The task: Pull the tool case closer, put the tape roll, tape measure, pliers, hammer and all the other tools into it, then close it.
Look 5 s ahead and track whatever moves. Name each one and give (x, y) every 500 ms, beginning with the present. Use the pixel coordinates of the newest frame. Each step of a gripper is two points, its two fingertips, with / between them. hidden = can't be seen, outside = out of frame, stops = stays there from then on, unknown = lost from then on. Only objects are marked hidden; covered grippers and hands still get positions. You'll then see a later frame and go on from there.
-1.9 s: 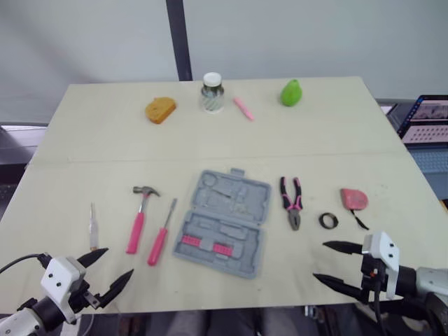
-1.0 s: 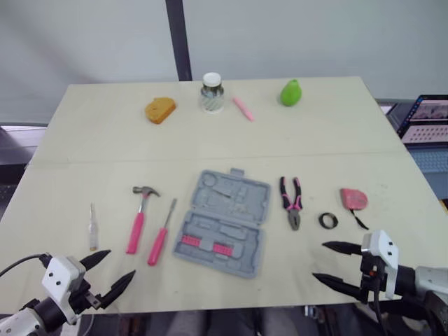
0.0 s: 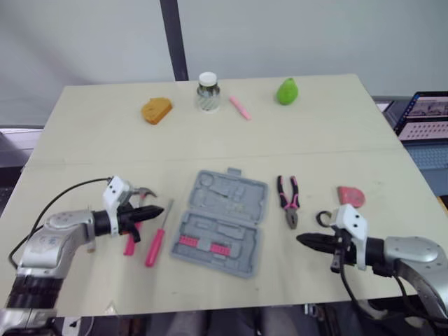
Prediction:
grey tool case: (221, 223) (220, 223) (220, 223) (221, 223) (223, 225) (227, 229) (231, 236) (232, 245) (233, 252) (234, 257) (234, 262)
left gripper: (163, 208)/(164, 210) (174, 207)/(175, 210) (185, 207)/(185, 209) (192, 207)/(192, 209) (193, 211)/(193, 213) (194, 220)/(194, 222) (195, 233)/(195, 235) (195, 241)/(195, 243) (195, 247)/(195, 250) (195, 253)/(195, 255) (195, 258)/(195, 260)
right gripper: (297, 237)/(296, 239) (290, 237)/(289, 239) (281, 234)/(281, 236) (271, 228)/(271, 230) (263, 224)/(263, 227) (260, 225)/(260, 227) (263, 231)/(263, 233) (264, 238)/(264, 240) (265, 243)/(265, 245) (266, 247)/(266, 249) (267, 252)/(267, 254)

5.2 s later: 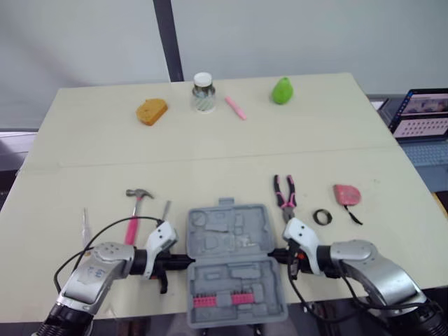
grey tool case: (234, 264) (234, 264) (234, 266) (234, 264) (234, 264) (235, 264) (236, 265) (240, 266) (246, 266) stops
black tape roll: (323, 217) (323, 217) (323, 217) (324, 218) (324, 218) (326, 219) (327, 220) (332, 222) (341, 227) (341, 227) (336, 224)
pink tape measure: (347, 195) (347, 195) (347, 195) (349, 196) (349, 196) (351, 197) (352, 199) (357, 202) (368, 207) (368, 207) (363, 204)
left gripper: (195, 260)/(195, 262) (195, 260)/(195, 262) (195, 262)/(195, 264) (192, 256)/(192, 258) (172, 252)/(172, 254) (149, 250)/(150, 254) (124, 265)/(134, 284) (114, 270)/(131, 301) (121, 271)/(138, 305) (153, 252)/(165, 298) (167, 237)/(179, 280)
right gripper: (267, 253)/(267, 255) (267, 254)/(267, 256) (267, 256)/(267, 258) (273, 256)/(273, 258) (296, 256)/(296, 259) (312, 255)/(311, 259) (321, 257)/(317, 275) (327, 258)/(321, 285) (327, 252)/(321, 280) (337, 240)/(328, 267) (351, 221)/(338, 246)

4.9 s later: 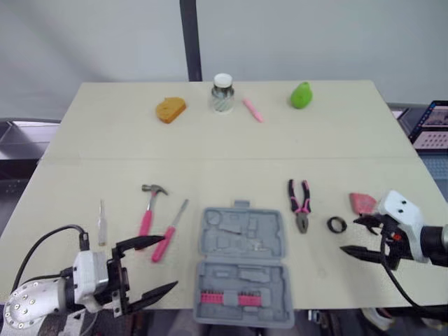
grey tool case: (244, 266) (242, 266) (241, 266) (240, 265) (239, 265) (239, 265) (239, 265) (238, 265) (238, 265) (235, 265) (233, 265)
black tape roll: (337, 225) (335, 223) (336, 222) (338, 220) (334, 220) (329, 223) (321, 223) (290, 214) (240, 211) (212, 212) (201, 217)
pink tape measure: (363, 204) (361, 202) (360, 201) (358, 200) (357, 199) (356, 199) (356, 199) (356, 199) (354, 198) (349, 195) (346, 193)
left gripper: (165, 237)/(178, 281) (174, 234)/(186, 276) (175, 235)/(188, 277) (176, 235)/(189, 277) (177, 235)/(190, 277) (179, 236)/(192, 279) (177, 237)/(190, 280) (163, 239)/(177, 279) (142, 242)/(159, 275) (130, 239)/(149, 270) (122, 242)/(144, 270)
right gripper: (353, 221)/(339, 247) (343, 220)/(330, 244) (338, 219)/(323, 243) (335, 219)/(319, 243) (331, 217)/(315, 241) (326, 224)/(319, 233) (318, 226)/(317, 229) (287, 219)/(285, 221) (236, 217)/(235, 220) (208, 216)/(207, 219) (198, 221)/(196, 223)

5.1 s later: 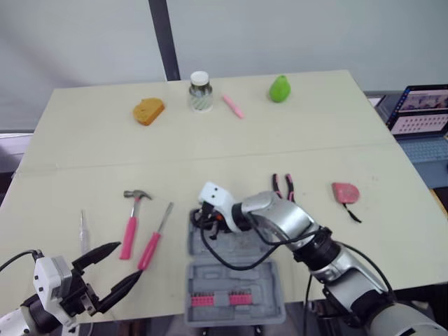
right gripper: (196, 222)/(195, 225) (193, 223)/(192, 226) (191, 223)/(190, 226) (191, 223)/(189, 226) (190, 223)/(188, 226) (191, 223)/(190, 226) (190, 217)/(186, 232) (193, 208)/(183, 225) (196, 210)/(186, 227) stops

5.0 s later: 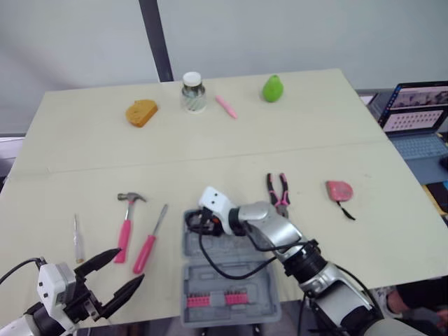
grey tool case: (228, 265) (228, 265) (230, 264) (231, 264) (228, 265) (226, 266) (226, 267) (231, 267) (240, 266) stops
black tape roll: (195, 220) (196, 220) (197, 219) (198, 219) (195, 221) (192, 222) (192, 222) (198, 221) (210, 218) stops
pink tape measure: (339, 191) (341, 192) (343, 193) (345, 194) (340, 193) (336, 192) (335, 192) (341, 196) (359, 203) stops
left gripper: (122, 249)/(145, 274) (135, 231)/(155, 259) (149, 226)/(167, 256) (153, 228)/(170, 257) (157, 226)/(173, 256) (160, 228)/(175, 258) (156, 235)/(171, 265) (148, 241)/(165, 271) (148, 241)/(164, 271) (147, 245)/(162, 277) (146, 251)/(161, 282)
right gripper: (197, 212)/(188, 228) (220, 198)/(214, 214) (269, 205)/(261, 220) (287, 214)/(279, 228) (294, 215)/(284, 228) (303, 218)/(293, 231) (313, 226)/(303, 240) (318, 236)/(309, 251) (326, 233)/(318, 248) (336, 241)/(327, 257) (333, 245)/(323, 261)

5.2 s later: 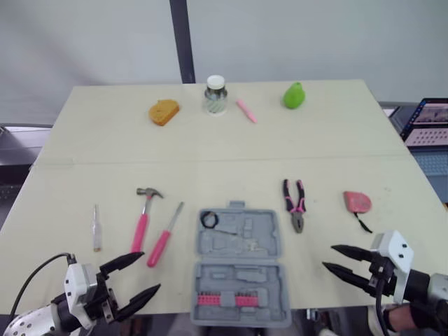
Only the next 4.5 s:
pink tape measure: (357, 202) (356, 202) (355, 200) (353, 198) (352, 197) (350, 197) (349, 196) (347, 200) (337, 215) (328, 233)
left gripper: (145, 253)/(160, 284) (179, 234)/(189, 273) (188, 230)/(197, 270) (191, 230)/(201, 269) (190, 228)/(201, 266) (190, 228)/(201, 266) (190, 227)/(202, 265) (192, 227)/(203, 265) (196, 231)/(206, 269) (196, 241)/(204, 284)
right gripper: (331, 246)/(322, 262) (345, 240)/(327, 261) (353, 227)/(331, 247) (359, 212)/(335, 229) (363, 202)/(337, 217) (358, 199)/(333, 214) (352, 201)/(336, 211) (343, 211)/(340, 215) (330, 228)/(328, 231) (324, 248)/(321, 251)

